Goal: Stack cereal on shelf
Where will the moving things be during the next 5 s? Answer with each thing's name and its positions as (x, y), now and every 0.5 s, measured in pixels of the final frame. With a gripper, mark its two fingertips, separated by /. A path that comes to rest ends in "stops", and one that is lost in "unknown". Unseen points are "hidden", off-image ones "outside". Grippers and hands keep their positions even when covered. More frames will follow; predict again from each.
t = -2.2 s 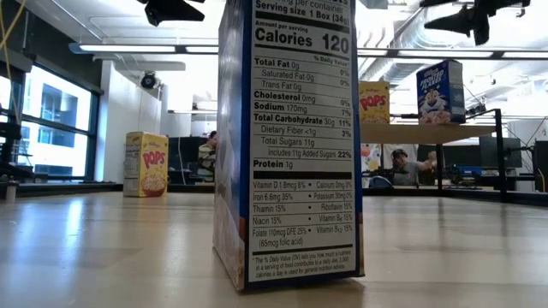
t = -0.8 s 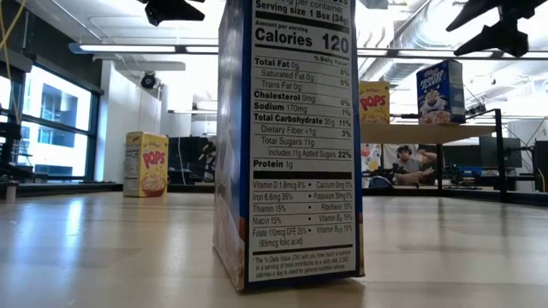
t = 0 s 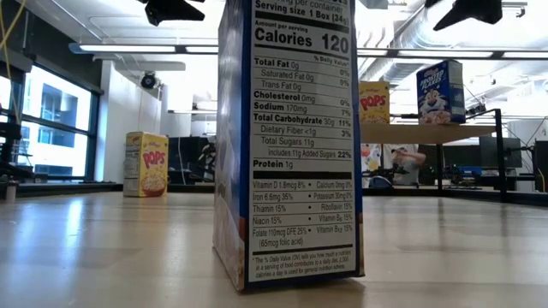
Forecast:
robot's right gripper: (425, 11)/(434, 32) (428, 42)/(442, 54) (425, 65)/(441, 68) (425, 75)/(442, 76) (428, 80)/(445, 79) (432, 83)/(449, 81) (434, 85)/(452, 83) (442, 98)/(458, 95) (438, 108)/(456, 103) (439, 108)/(457, 102) (433, 108)/(452, 103)

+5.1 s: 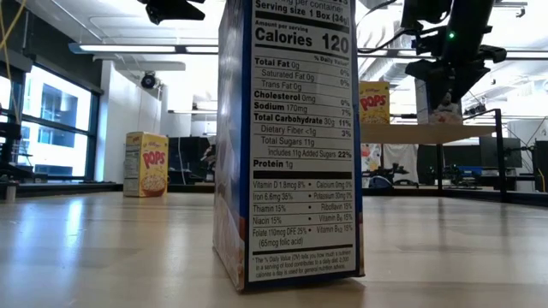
blue Frosted Flakes cereal box: (438, 97) (436, 98) (433, 99) (428, 100) stops
robot's right gripper: (433, 108)/(452, 103) (430, 118)/(449, 110) (424, 119)/(445, 112) (419, 120)/(439, 114) (419, 125)/(439, 121) (406, 122)/(426, 119) (408, 122)/(427, 118) (406, 121)/(426, 117) (405, 120)/(424, 116) (407, 122)/(426, 118) (403, 121)/(421, 117)

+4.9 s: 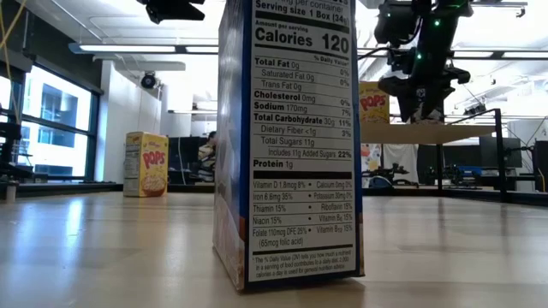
robot's left gripper: (204, 17)/(204, 4) (205, 15)/outside (210, 8)/outside (209, 32)/(222, 23) (213, 40)/(226, 31) (226, 81)/(240, 76) (235, 113)/(248, 109) (238, 127)/(252, 123) (241, 133)/(254, 129) (239, 146)/(253, 144) (242, 148)/(253, 146)
robot's right gripper: (403, 121)/(422, 117) (395, 101)/(412, 99) (394, 70)/(408, 68) (399, 45)/(413, 44) (401, 24)/(415, 24) stops

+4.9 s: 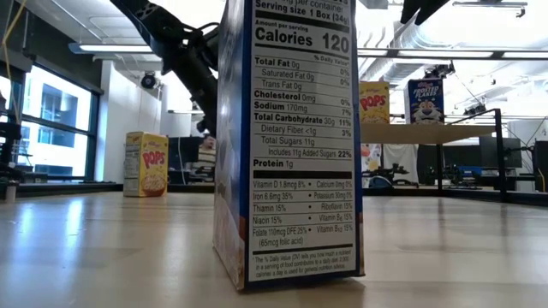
robot's left gripper: (241, 148)/(253, 146) (245, 148)/(252, 146) (243, 134)/(249, 132) (241, 79)/(246, 74) (245, 25)/(249, 19) (271, 31)/(275, 26) (297, 46)/(301, 43) (297, 59)/(301, 56) (299, 67)/(303, 64) (301, 71)/(305, 68) (303, 79)/(307, 76)

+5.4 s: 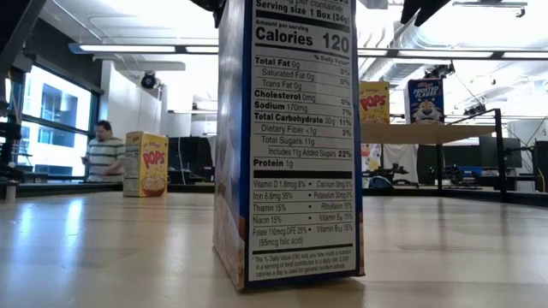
robot's left gripper: (303, 79)/(307, 76) (303, 79)/(307, 76) (303, 81)/(307, 78) (304, 81)/(308, 78) (304, 80)/(309, 76) (303, 78)/(309, 74) (291, 61)/(297, 58) (279, 72)/(283, 68) (293, 76)/(298, 73) (295, 82)/(300, 79) (292, 81)/(296, 79)
robot's right gripper: (403, 24)/(416, 26) (403, 24)/(416, 27) (410, 16)/(420, 28) stops

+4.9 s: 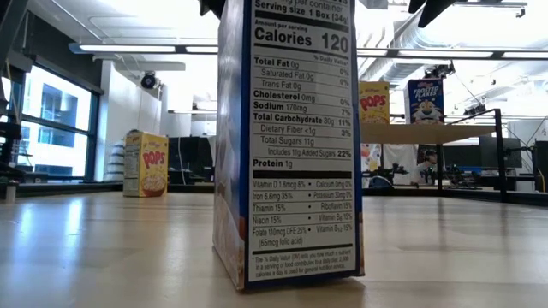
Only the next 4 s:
robot's left gripper: (288, 83)/(293, 80) (304, 79)/(309, 76) (290, 83)/(293, 79) (293, 66)/(296, 57) (299, 59)/(300, 47) (300, 60)/(302, 46) (300, 57)/(309, 34) (290, 56)/(309, 35) (286, 96)/(307, 82)

